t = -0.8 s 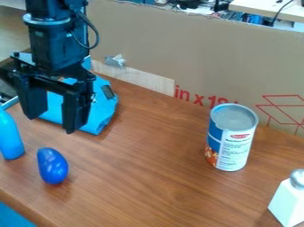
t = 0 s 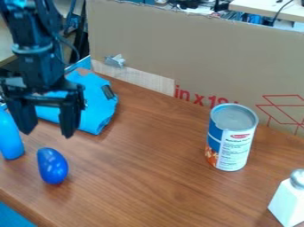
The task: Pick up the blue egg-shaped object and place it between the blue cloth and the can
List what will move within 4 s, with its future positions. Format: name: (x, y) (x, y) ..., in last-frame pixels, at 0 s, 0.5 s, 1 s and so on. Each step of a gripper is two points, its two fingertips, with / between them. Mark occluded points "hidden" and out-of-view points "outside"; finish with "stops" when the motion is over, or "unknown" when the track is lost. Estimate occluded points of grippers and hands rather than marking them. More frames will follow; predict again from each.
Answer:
blue egg-shaped object: (52, 165) (54, 164) (56, 163) (67, 143) (110, 119) (136, 123) (143, 135) (147, 135) (152, 135)
black robot gripper: (27, 134)/(67, 137) (33, 156)/(72, 156) (38, 179)/(76, 175) (49, 160)/(86, 161) (94, 131)/(127, 138) (121, 133)/(149, 141) (129, 145)/(155, 152) (121, 135)/(149, 142) (105, 117)/(135, 125)

